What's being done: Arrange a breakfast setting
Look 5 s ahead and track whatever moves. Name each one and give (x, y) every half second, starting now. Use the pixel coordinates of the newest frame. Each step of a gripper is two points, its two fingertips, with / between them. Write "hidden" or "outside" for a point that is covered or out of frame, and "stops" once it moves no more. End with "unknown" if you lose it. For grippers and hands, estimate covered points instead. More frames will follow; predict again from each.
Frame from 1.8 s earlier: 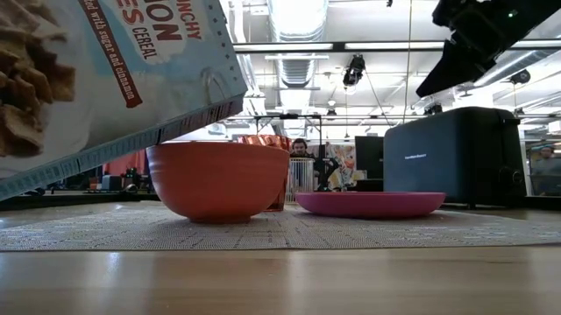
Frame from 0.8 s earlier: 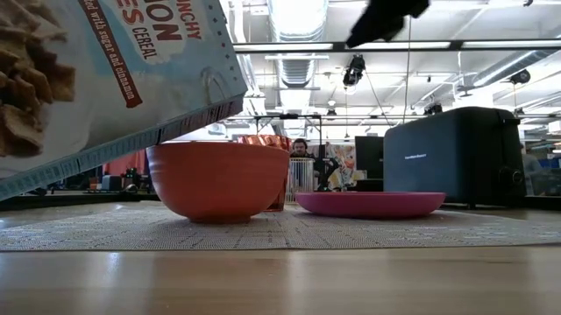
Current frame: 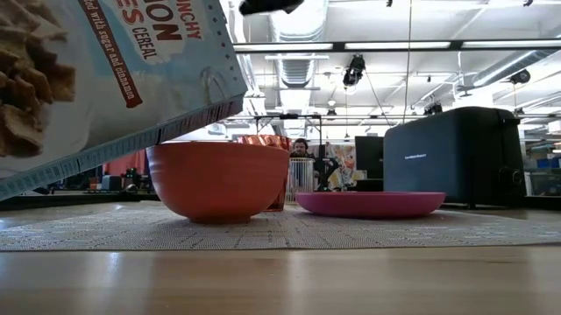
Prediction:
robot's right gripper: (248, 3)/(243, 11) outside outside outside outside outside outside outside outside outside outside

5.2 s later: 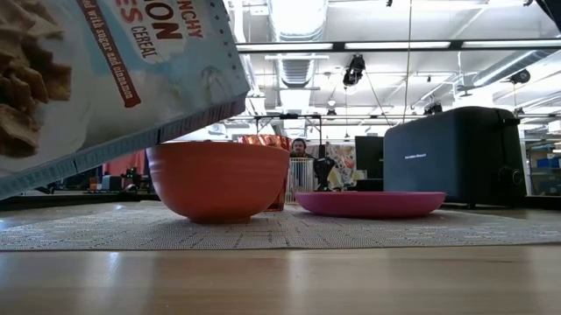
cinnamon cereal bag: (95, 72) (110, 83) (92, 90) (75, 98) (68, 101) stops
robot's left gripper: outside outside outside outside outside outside outside (72, 49)/(82, 38) outside outside outside
robot's right gripper: outside outside outside outside outside outside (316, 50)/(310, 60) (331, 57)/(326, 65) (310, 47)/(302, 61) (293, 42)/(286, 56) (265, 60)/(259, 76)

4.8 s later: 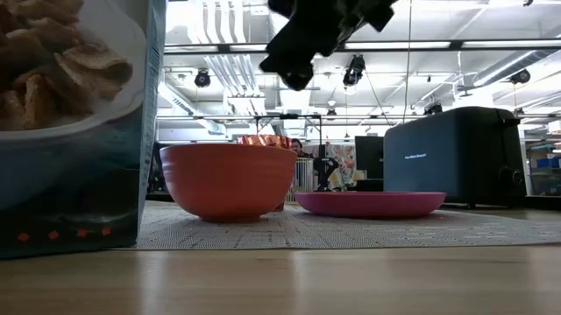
robot's right gripper: (268, 54)/(263, 67) (261, 43)/(251, 66) outside/(211, 28) outside/(184, 29) outside/(182, 3) outside outside outside outside outside outside

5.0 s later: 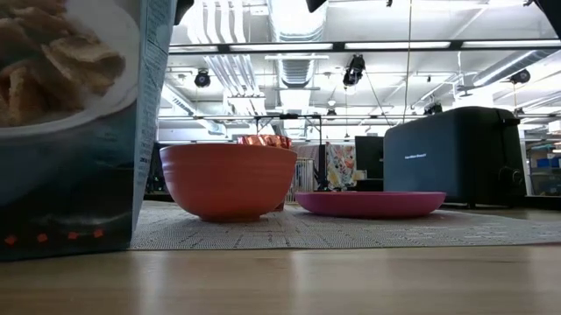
cinnamon cereal bag: (68, 101) (70, 101) (75, 66) (94, 59) (130, 67) (148, 98) (144, 125) (150, 131) (143, 136) stops
robot's right gripper: outside outside outside outside (176, 36)/(176, 36) (173, 72)/(173, 72) (165, 88)/(165, 88) (168, 100)/(168, 100) (160, 99)/(165, 103) (168, 98)/(179, 106) (207, 91)/(213, 97)

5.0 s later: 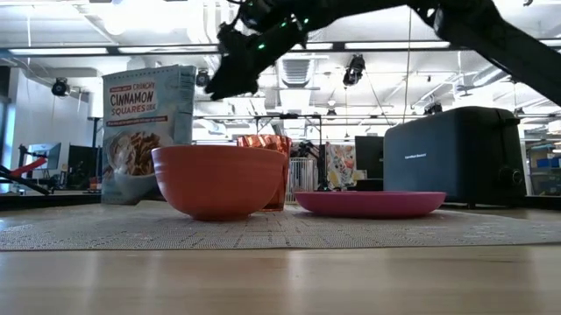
cinnamon cereal bag: (147, 135) (147, 135) (147, 135) (147, 135) (147, 135) (146, 133) (143, 130) (140, 127) (124, 121) (116, 118) (118, 119)
robot's left gripper: outside outside (184, 1)/outside (193, 40)/(202, 36) (192, 65)/(199, 63) (185, 76)/(193, 75) (179, 87)/(179, 87) (172, 69)/(172, 69) (125, 70)/(125, 70) (120, 51)/(120, 51) (115, 61)/(115, 61)
robot's right gripper: (207, 91)/(213, 97) (254, 76)/(255, 83) (275, 97)/(275, 104) (285, 121)/(286, 127) (283, 127)/(283, 132) (283, 127)/(283, 132) (281, 126)/(281, 131) (278, 125)/(278, 130) stops

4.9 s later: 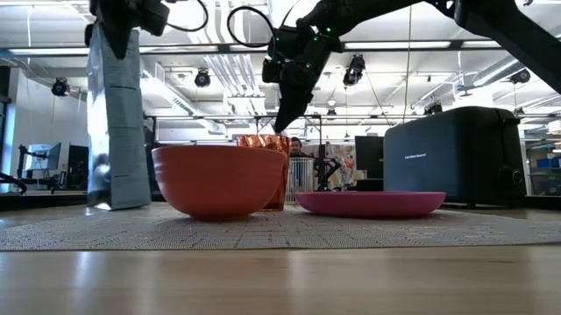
cinnamon cereal bag: (117, 120) (118, 117) (121, 115) (128, 117) (124, 123) (126, 126) (128, 127) (130, 128) stops
robot's left gripper: (120, 60)/(120, 60) (95, 62)/(95, 62) (102, 62)/(102, 62) (123, 60)/(123, 60) (110, 86)/(110, 86) (120, 89)/(120, 89) (130, 75)/(130, 75) (135, 69)/(135, 67) (152, 26)/(155, 20) (187, 26)/(193, 16) (212, 51)/(221, 44)
robot's right gripper: (278, 127)/(278, 132) (271, 125)/(272, 129) (268, 127)/(269, 127) (263, 124)/(265, 124) stops

